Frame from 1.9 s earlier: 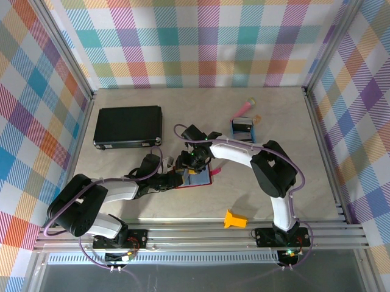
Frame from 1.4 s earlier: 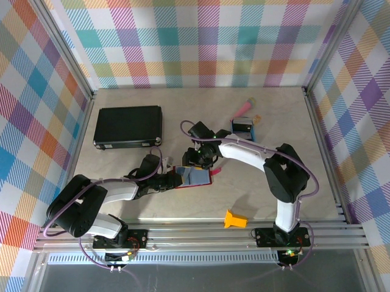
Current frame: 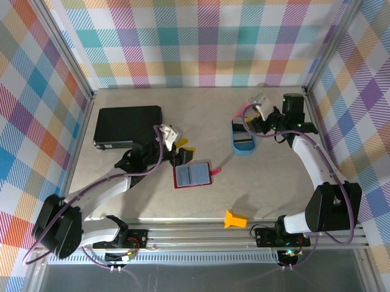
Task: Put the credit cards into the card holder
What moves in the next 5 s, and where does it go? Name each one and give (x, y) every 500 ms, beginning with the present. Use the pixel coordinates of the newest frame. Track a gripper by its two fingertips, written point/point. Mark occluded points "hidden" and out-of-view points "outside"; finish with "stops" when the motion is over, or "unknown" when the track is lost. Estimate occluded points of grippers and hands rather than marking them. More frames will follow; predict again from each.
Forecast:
robot's left gripper: (187, 141)/(195, 149) (195, 143)/(201, 155) stops
robot's right gripper: (248, 121)/(255, 112) (244, 134)/(245, 123) (243, 131)/(243, 121) (243, 128)/(243, 121) (244, 123)/(244, 120) (244, 121)/(244, 118) (244, 119)/(244, 115) (243, 121)/(244, 112) (242, 122)/(243, 111) (242, 122)/(243, 110) (244, 118)/(244, 112)

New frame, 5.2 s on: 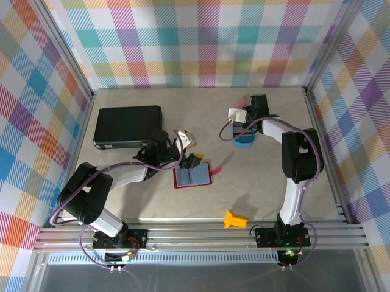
black credit card: hidden hidden hidden hidden (237, 120) (227, 133) (218, 145) (200, 169) (199, 170) (196, 172) (195, 172)
pink toy microphone: (238, 107) (235, 105) (232, 104) stops
robot's left gripper: (197, 144)/(204, 156) (198, 145)/(204, 156) (198, 145)/(204, 157) (197, 138)/(204, 148) (186, 128)/(194, 130) (186, 139)/(191, 136) (169, 149)/(174, 143) (168, 171)/(175, 166) (173, 173)/(179, 168) stops
robot's right gripper: (244, 117)/(244, 114) (244, 117)/(244, 117) (246, 114)/(246, 114) (249, 105)/(249, 105) (244, 120)/(244, 120) (234, 131)/(234, 131) (222, 143)/(222, 143) (206, 165)/(206, 165) (203, 166)/(203, 166) (200, 168)/(200, 168) (200, 168)/(200, 168)

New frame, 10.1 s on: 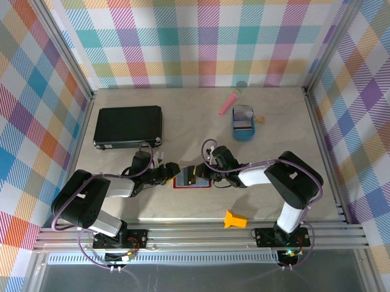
black credit card: (190, 176) (186, 176) (184, 176) (183, 176) stops
robot's right gripper: (195, 172)/(195, 172) (193, 173)/(193, 173) (191, 173)/(191, 173) (189, 173)/(189, 173) (190, 167)/(197, 168) (188, 168)/(195, 169) (184, 174)/(192, 175) (184, 176)/(190, 177) (184, 177)/(188, 177) (196, 170)/(203, 171) (204, 166)/(213, 166)

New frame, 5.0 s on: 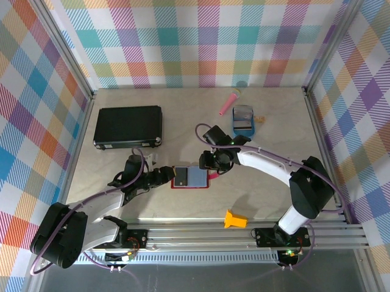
robot's left gripper: (168, 176)/(175, 173) (171, 178)/(178, 175) (173, 177)/(180, 174) (174, 177)/(181, 174) (175, 178)/(181, 175) (174, 178)/(181, 175) (173, 178)/(180, 175) (173, 179)/(179, 176) (173, 179)/(179, 177) (170, 180)/(177, 177) (171, 180)/(171, 180)
robot's right gripper: (204, 166)/(213, 166) (198, 168)/(210, 168) (194, 170)/(205, 170) (193, 173)/(204, 172) (191, 174)/(202, 173) (192, 173)/(203, 172) (191, 169)/(203, 168) (191, 172)/(202, 172) (184, 172)/(194, 173) (179, 171)/(189, 173) (177, 172)/(186, 174)

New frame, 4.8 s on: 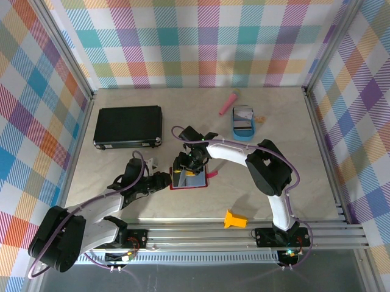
robot's left gripper: (169, 180)/(172, 179) (177, 184)/(177, 184) (180, 182)/(180, 182) (180, 182)/(180, 182) (165, 173)/(166, 173) (164, 170)/(169, 170) (180, 146)/(191, 154) (188, 144)/(196, 156) stops
robot's right gripper: (177, 172)/(187, 174) (176, 172)/(186, 173) (175, 171)/(185, 173) (182, 165)/(192, 167) (185, 159)/(195, 161) (226, 132)/(236, 129) (247, 123)/(256, 112) (245, 122)/(249, 109) (244, 116)/(246, 102) (244, 114)/(246, 101) (245, 112)/(247, 101)

